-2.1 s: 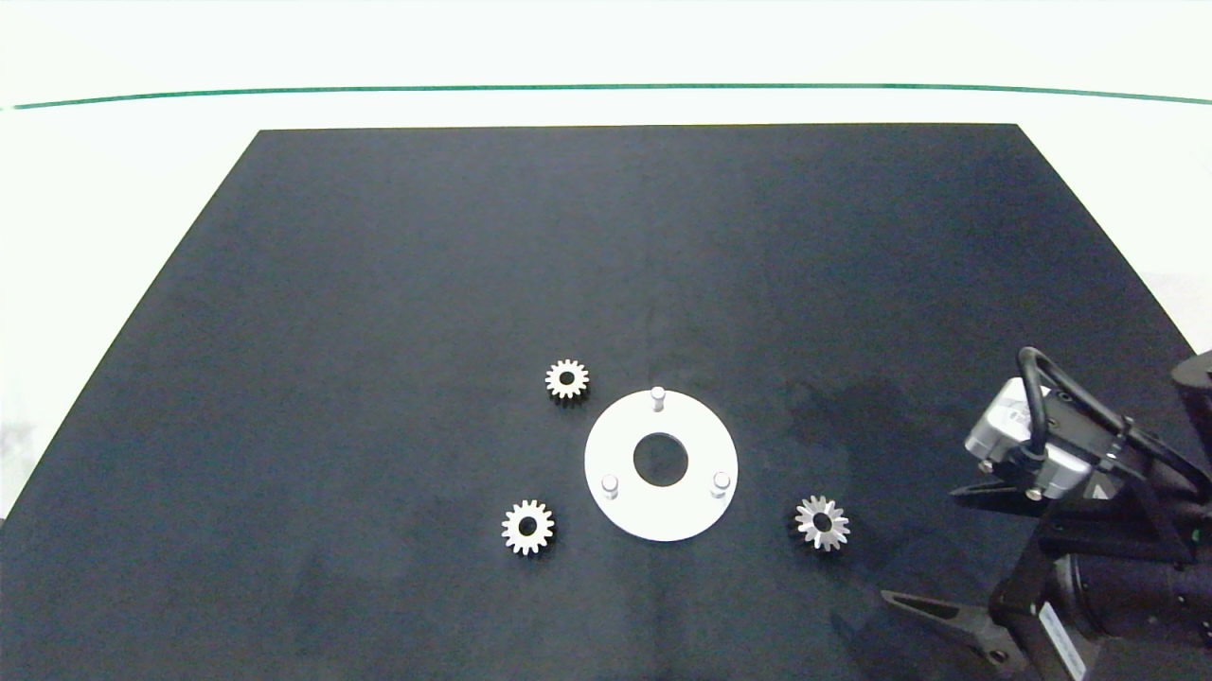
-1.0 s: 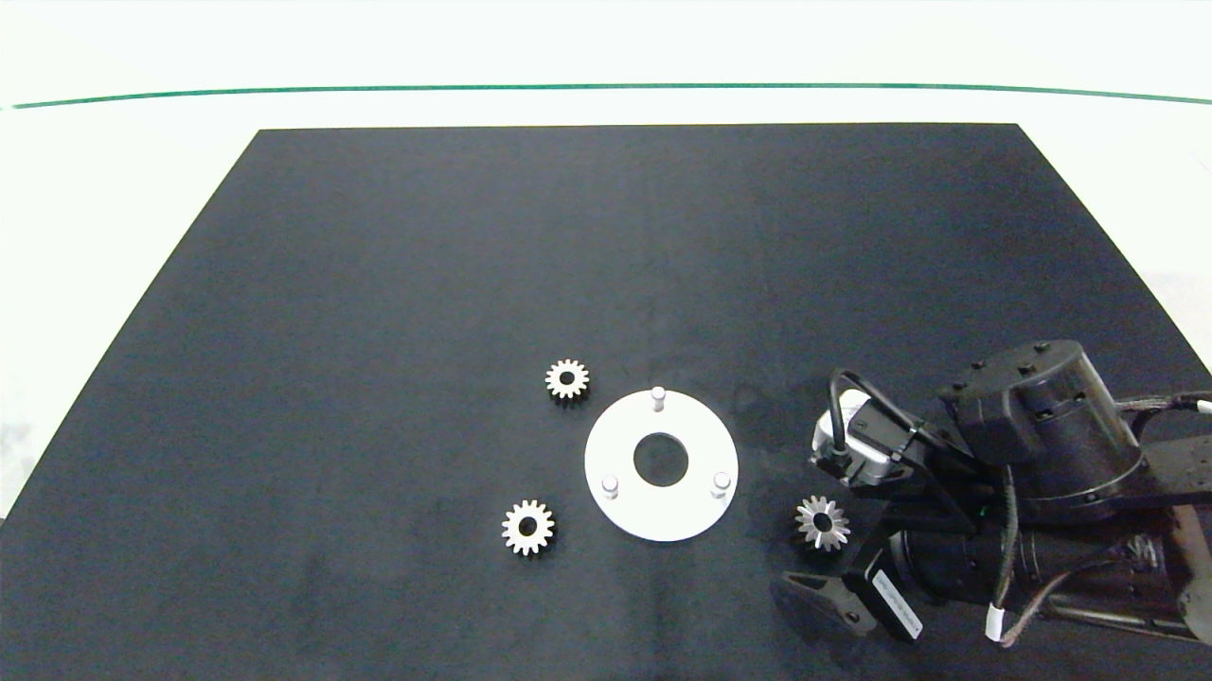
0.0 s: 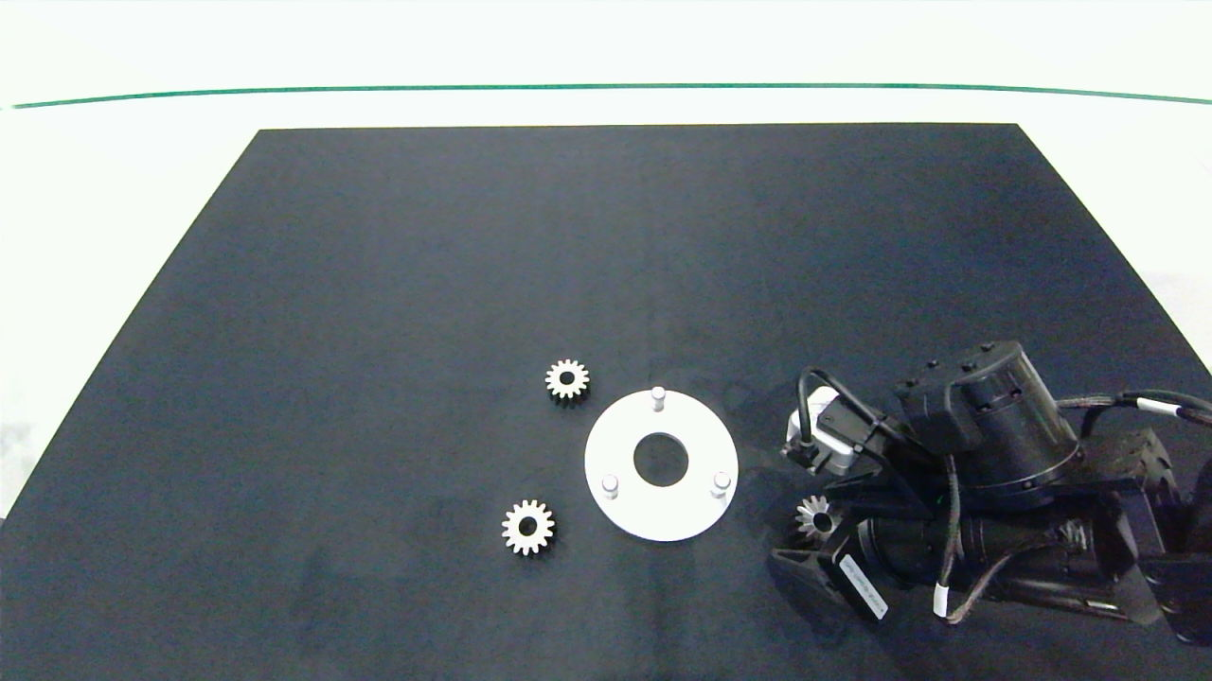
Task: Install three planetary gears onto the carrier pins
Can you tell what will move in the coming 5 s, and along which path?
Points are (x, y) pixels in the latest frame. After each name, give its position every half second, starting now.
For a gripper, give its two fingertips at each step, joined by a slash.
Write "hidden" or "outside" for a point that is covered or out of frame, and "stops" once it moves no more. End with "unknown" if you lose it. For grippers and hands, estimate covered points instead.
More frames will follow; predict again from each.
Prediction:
small metal gear: (820, 524) (820, 524) (820, 524) (821, 523) (826, 506) (809, 472) (778, 460) (750, 468) (731, 474) stops
robot's right gripper: (786, 542)/(835, 486) (792, 537)/(831, 493) (797, 528)/(825, 498) (803, 522)/(820, 503) (815, 505)/(827, 493) (808, 473)/(821, 459) (763, 455)/(776, 441) (734, 470)/(746, 456) (724, 469)/(735, 455) stops

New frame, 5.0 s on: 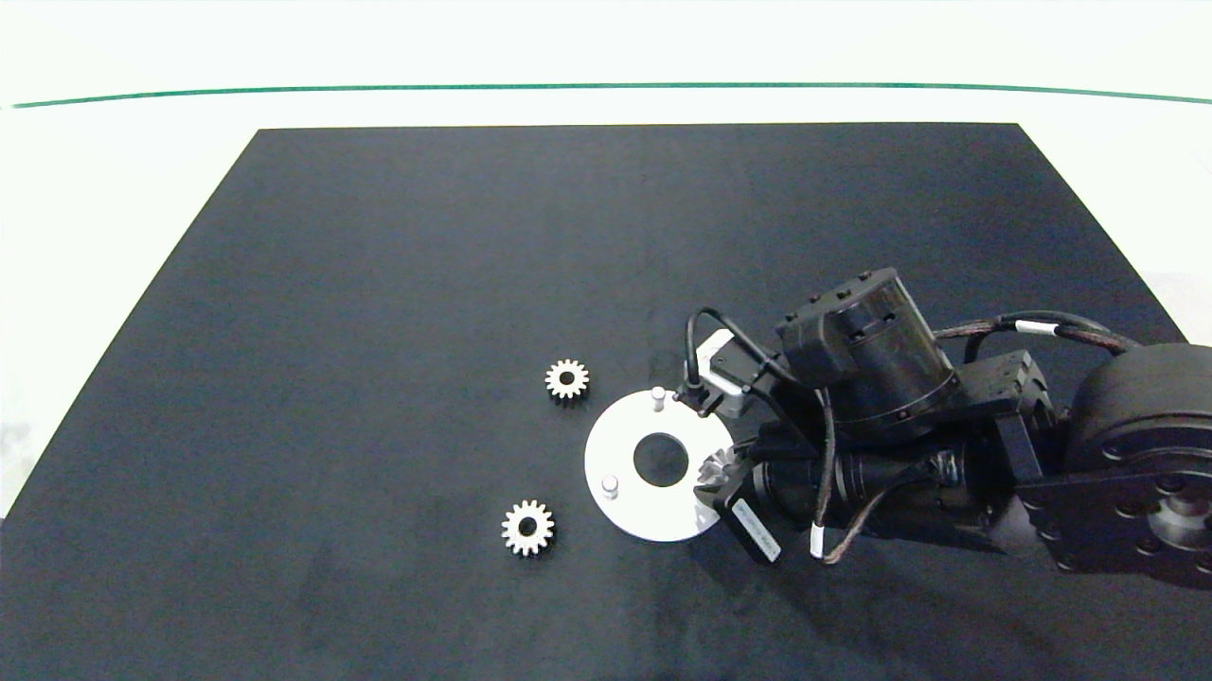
robot's left gripper: outside outside outside outside outside outside (64, 655)/outside (182, 594)/outside (296, 549)/(387, 640) (377, 501)/(464, 586) (431, 511)/(514, 605)
robot's right gripper: (717, 470)/(729, 456) (712, 468)/(724, 455) (679, 507)/(751, 428) (694, 499)/(768, 421) (1038, 420)/(1175, 347) outside stops

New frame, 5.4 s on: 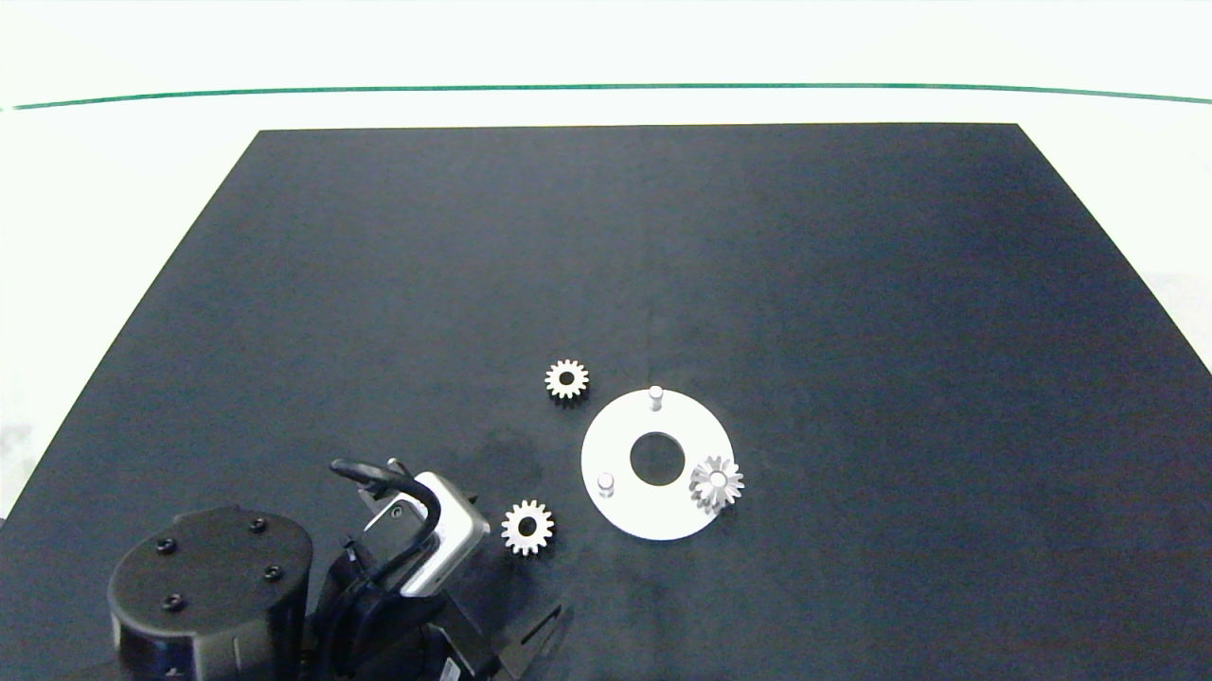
small metal gear: (528, 528) (528, 528) (528, 528) (528, 528) (528, 528) (528, 528) (528, 530) (526, 532) (520, 507) (532, 483) (572, 491)
robot's left gripper: (473, 506)/(558, 602) (479, 500)/(563, 588) (492, 505)/(563, 576) (499, 505)/(557, 561) (508, 514)/(552, 558) (516, 516)/(548, 547) (522, 524)/(541, 542) (526, 531)/(534, 539) (516, 501)/(524, 508) (536, 485)/(544, 493) (575, 488)/(583, 497)

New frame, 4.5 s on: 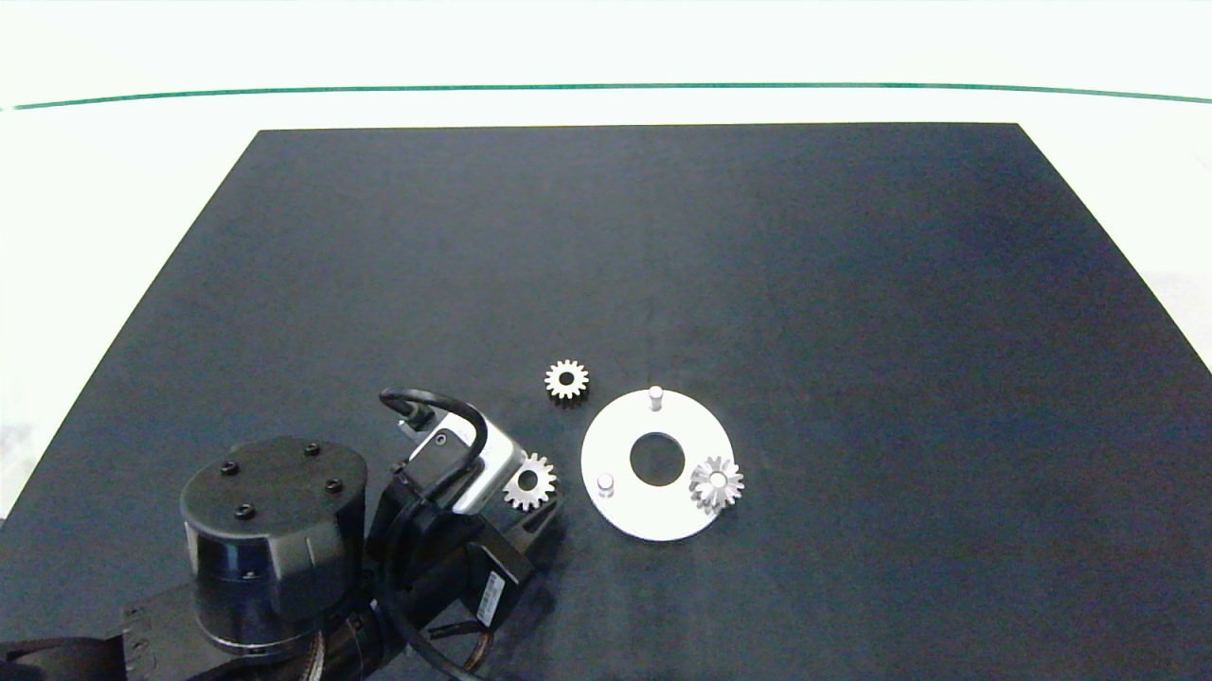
small metal gear: (528, 482) (571, 490) (594, 502) (609, 498) (616, 491) (613, 486) stops
robot's left gripper: (533, 483)/(541, 491) (574, 488)/(582, 496) (595, 500)/(603, 509) (608, 490)/(616, 499) (615, 479)/(623, 488) (610, 477)/(617, 484) (598, 470)/(605, 477) (596, 476)/(603, 483) (601, 477)/(608, 484) (608, 479)/(615, 487) (569, 444)/(649, 530)

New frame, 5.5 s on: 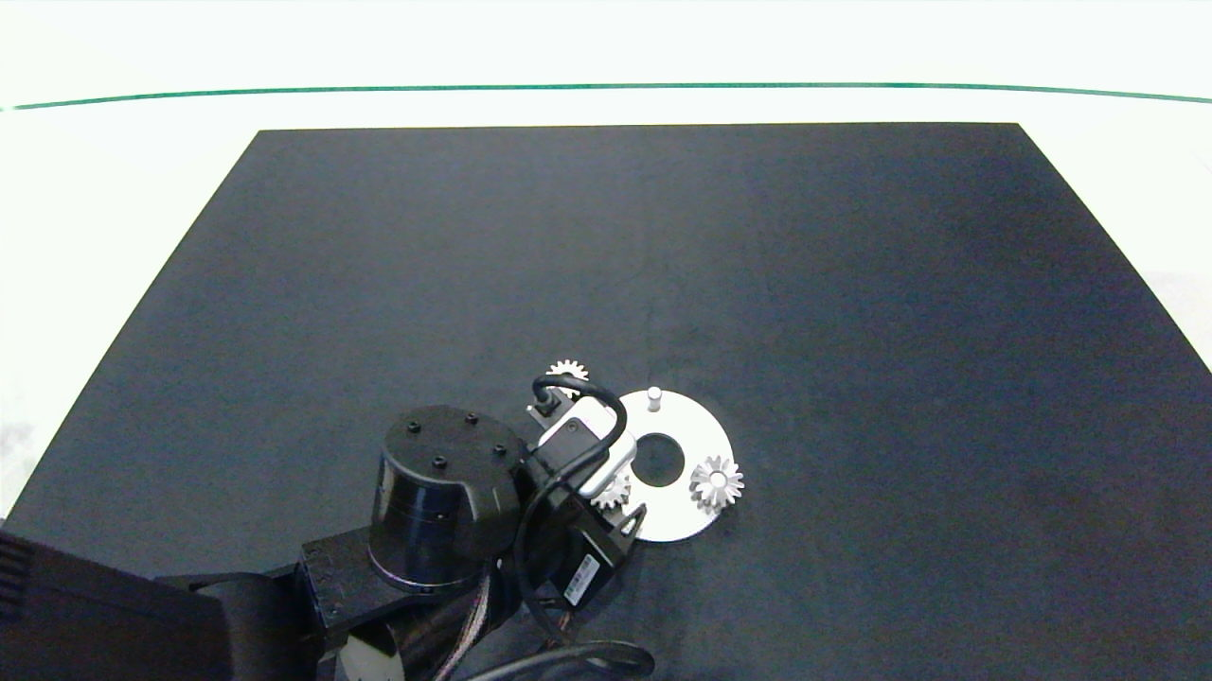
robot's left gripper: (569, 439)/(650, 525) (550, 379)/(637, 467) (550, 330)/(633, 404) (544, 329)/(617, 395) (543, 342)/(612, 407) (541, 350)/(600, 405) (541, 354)/(589, 398) (546, 362)/(583, 397) (551, 371)/(577, 396) (556, 376)/(573, 392) (560, 381)/(567, 387)

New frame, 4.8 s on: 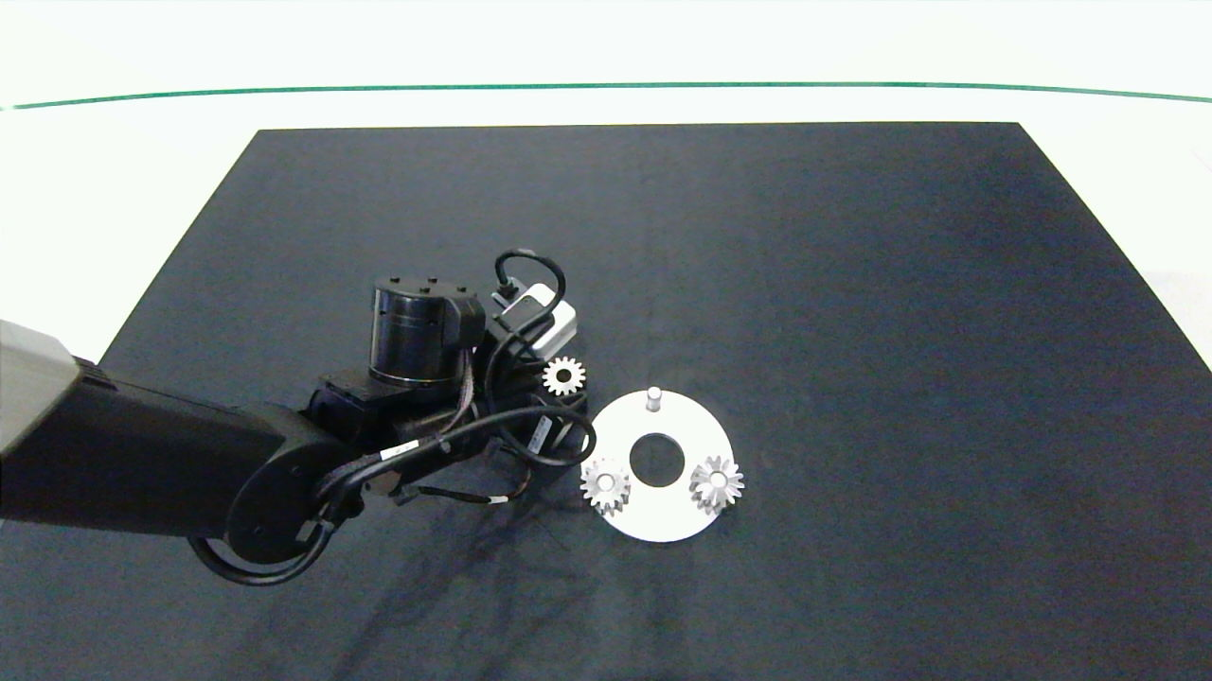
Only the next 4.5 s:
small metal gear: (564, 378) (571, 371) (592, 371) (638, 386) (651, 386) (657, 386) (657, 388) (652, 388) stops
robot's left gripper: (559, 379)/(569, 389) (560, 380)/(564, 384) (592, 370)/(596, 375) (639, 390)/(644, 395) (651, 384)/(656, 389) (655, 389)/(660, 394) (655, 390)/(659, 395) (650, 392)/(654, 396) (612, 358)/(685, 429) (596, 345)/(671, 416)

